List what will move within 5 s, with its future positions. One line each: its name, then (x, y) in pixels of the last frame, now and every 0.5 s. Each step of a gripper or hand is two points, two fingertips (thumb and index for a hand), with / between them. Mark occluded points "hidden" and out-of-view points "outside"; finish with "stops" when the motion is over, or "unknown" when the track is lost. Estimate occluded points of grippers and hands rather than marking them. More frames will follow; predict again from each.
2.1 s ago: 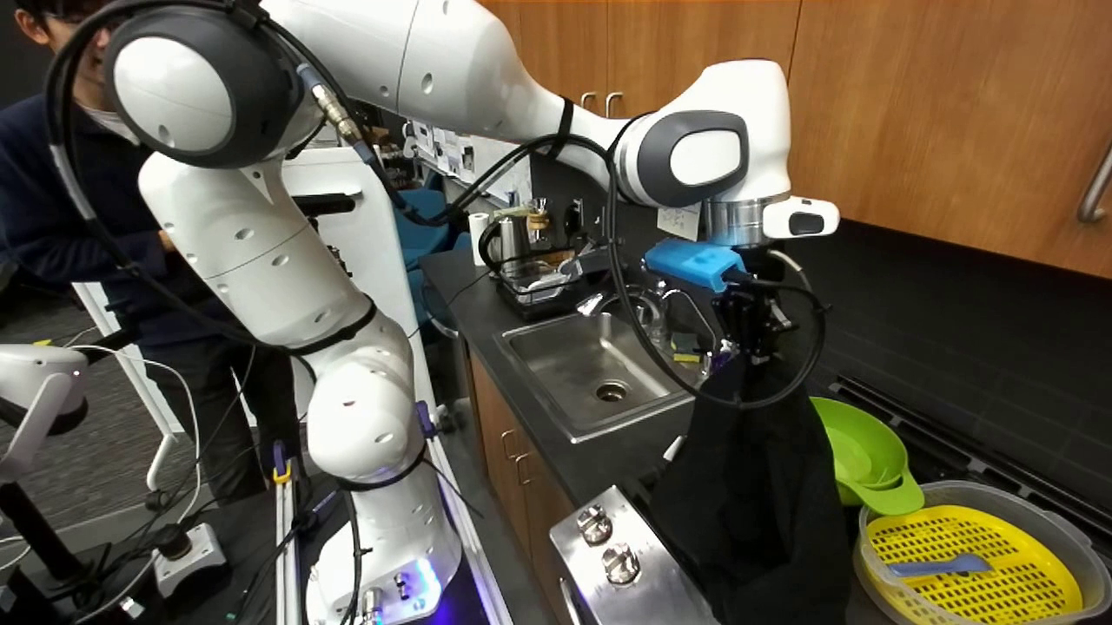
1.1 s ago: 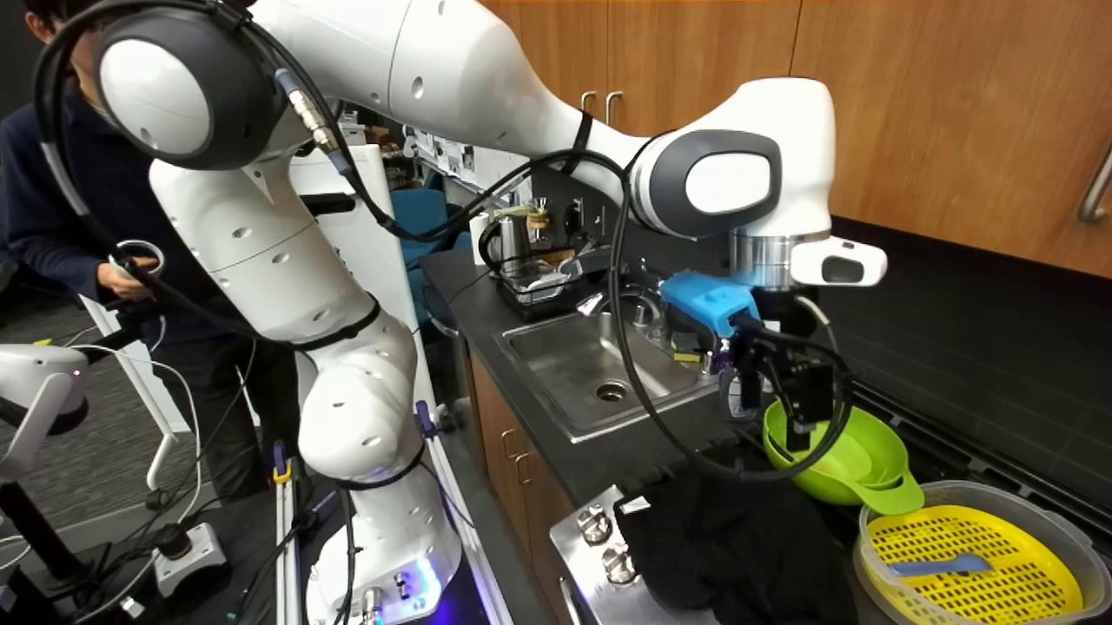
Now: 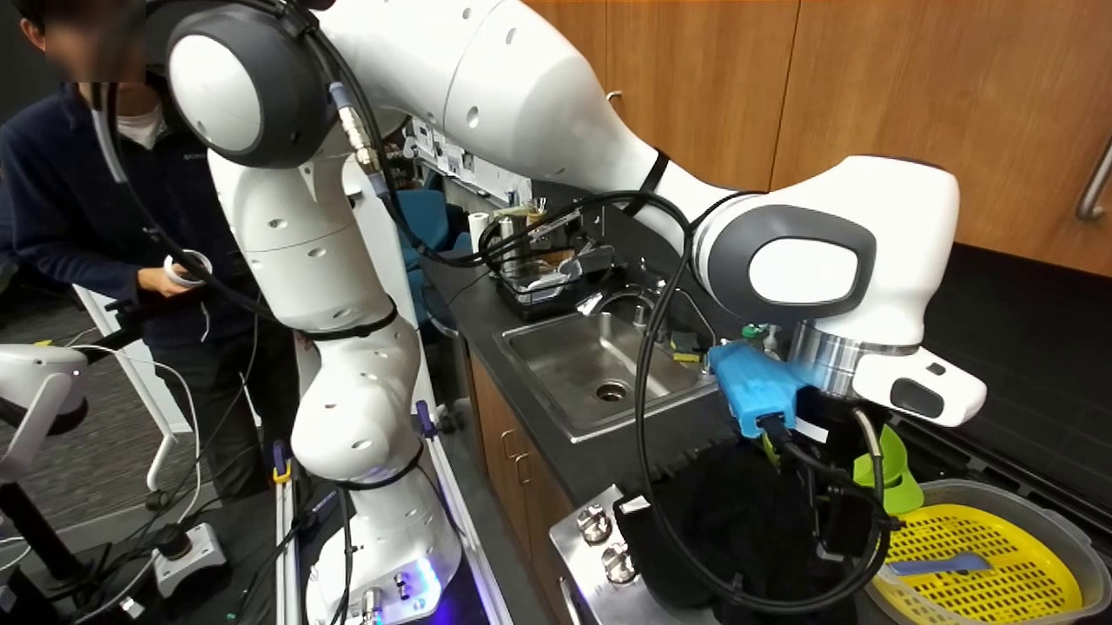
hand on the left: (186, 269)/(201, 281) (166, 286)/(184, 299) (153, 292)/(173, 310) (149, 286)/(169, 304) (147, 276)/(167, 293) (145, 267)/(164, 283) (164, 252)/(184, 267) (167, 243)/(189, 259) (161, 245)/(185, 260) (178, 245)/(202, 260) (191, 246)/(215, 262)
gripper: (817, 572)/(785, 507) (776, 557)/(752, 497) (723, 593)/(708, 529) (718, 606)/(704, 539) (875, 620)/(833, 550) outside/(836, 609) outside/(842, 621) outside outside outside outside/(834, 571)

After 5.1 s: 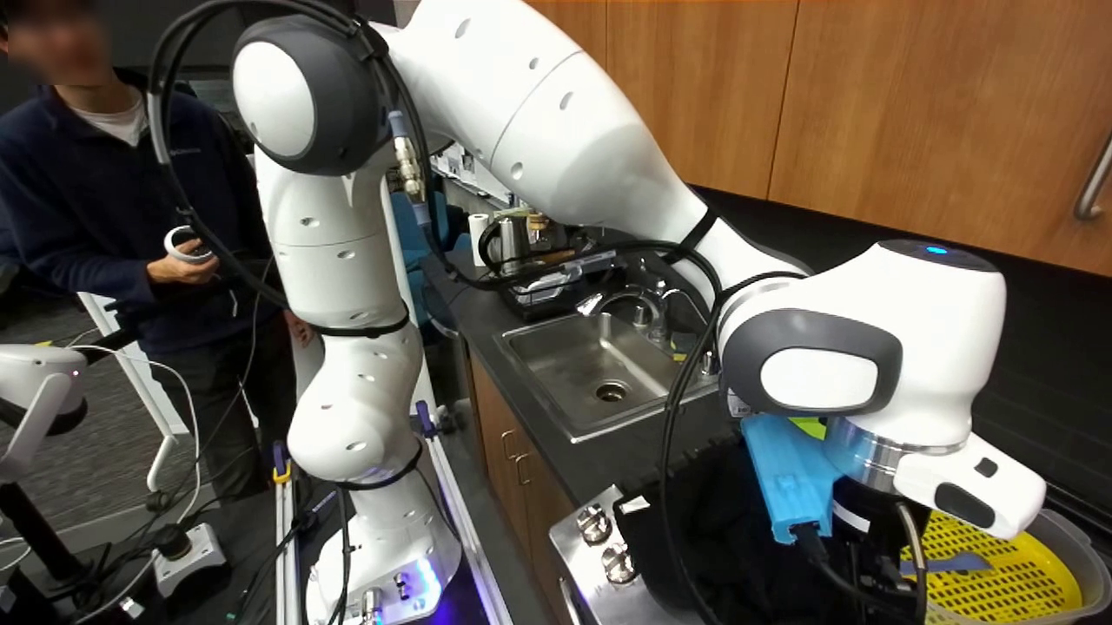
hand on the left: (193, 246)/(217, 262) (185, 263)/(207, 276) (186, 265)/(207, 278) (179, 261)/(203, 276) (182, 267)/(201, 281) (182, 265)/(203, 281) (201, 262)/(219, 274) (210, 285)/(232, 300) (208, 284)/(231, 300) (200, 282)/(224, 300) (195, 276)/(217, 294)
gripper: outside/(832, 567) outside/(808, 585) outside/(765, 599) outside/(756, 604) outside/(756, 606) outside/(756, 606) outside/(756, 602) outside/(755, 595) outside/(775, 608) outside outside

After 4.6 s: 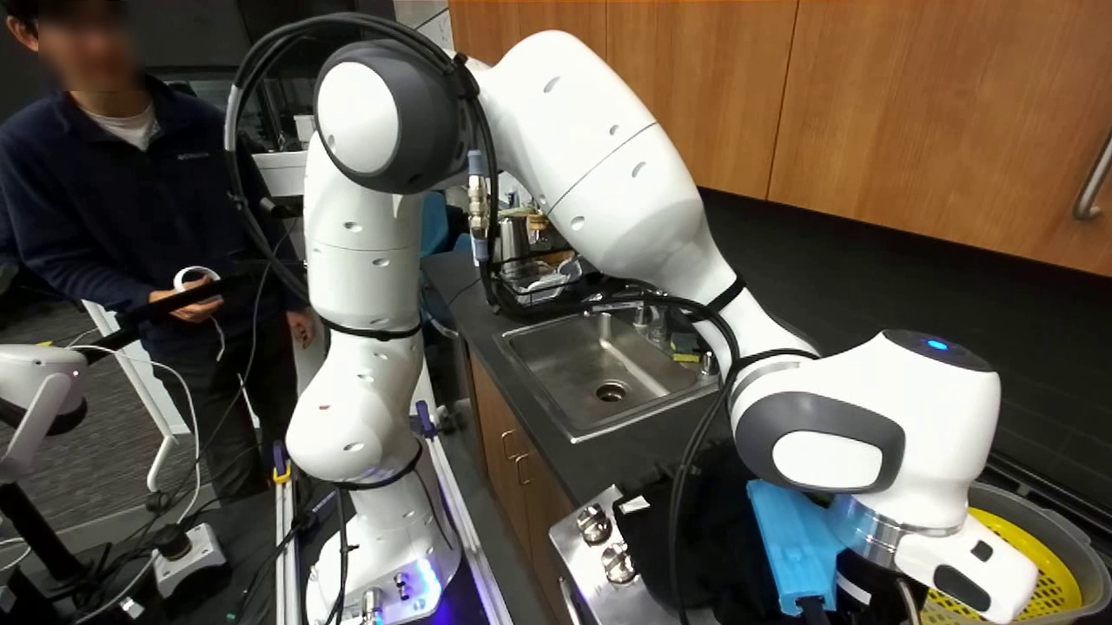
hand on the left: (198, 281)/(222, 300) (195, 275)/(216, 292) (196, 273)/(217, 290) (199, 273)/(221, 293) (192, 259)/(216, 279) (181, 242)/(207, 262) (105, 252)/(132, 273) (61, 260)/(89, 281) (85, 255)/(112, 276) (177, 230)/(203, 248) (215, 212)/(240, 230)
hand on the right: (297, 337)/(306, 349) (295, 337)/(304, 349) (295, 337)/(304, 349) (295, 337)/(304, 349) (292, 339)/(300, 351) (287, 342)/(296, 354) (262, 350)/(274, 362) (222, 354)/(235, 366) (221, 351)/(233, 364) (271, 341)/(280, 353) (294, 335)/(302, 347)

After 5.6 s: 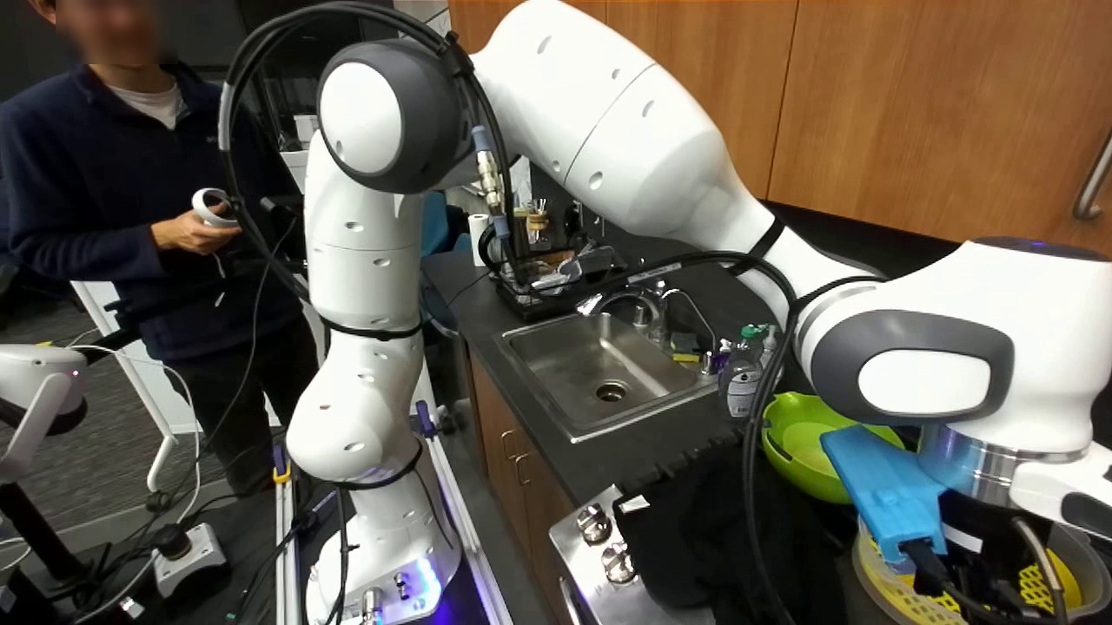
black cloth: (744, 550) (744, 550) (744, 550) (744, 550) (744, 550) (744, 550) (753, 555) (770, 557) (771, 549) (764, 534) (744, 514)
hand on the left: (217, 208)/(242, 227) (212, 228)/(235, 247) (206, 248)/(229, 266) (208, 251)/(230, 268) (210, 247)/(232, 266) (202, 212)/(226, 230) (204, 181)/(230, 197) (195, 155)/(221, 170) (209, 144)/(233, 158) (222, 144)/(244, 158) outside
gripper: outside/(930, 597) outside/(855, 609) outside outside outside outside outside (937, 623)/(936, 620) (881, 527)/(880, 525) (797, 435)/(796, 433) (749, 408)/(748, 406)

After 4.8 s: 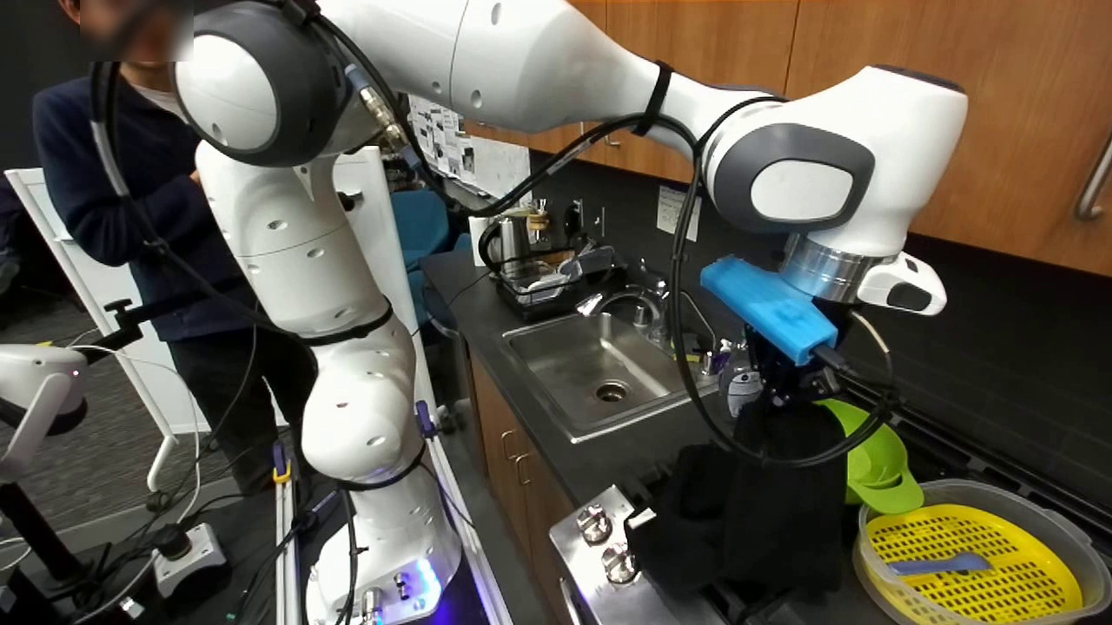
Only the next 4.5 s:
black cloth: (752, 519) (732, 513) (720, 518) stops
hand on the left: (222, 153)/(243, 167) outside (258, 181)/(276, 195) (262, 161)/(282, 175) (233, 149)/(255, 164) (195, 152)/(223, 167) (91, 151)/(122, 168) outside outside outside
hand on the right: outside outside outside outside outside outside outside (211, 384)/(227, 393) (137, 436)/(154, 445) (58, 494)/(74, 505)
gripper: (766, 412)/(764, 410) (714, 410)/(712, 408) (679, 423)/(678, 422) (689, 427)/(681, 419) (756, 423)/(719, 397) (755, 424)/(718, 397) (759, 430)/(709, 395) (700, 542)/(645, 482) (659, 617)/(604, 536) (659, 613)/(604, 534)

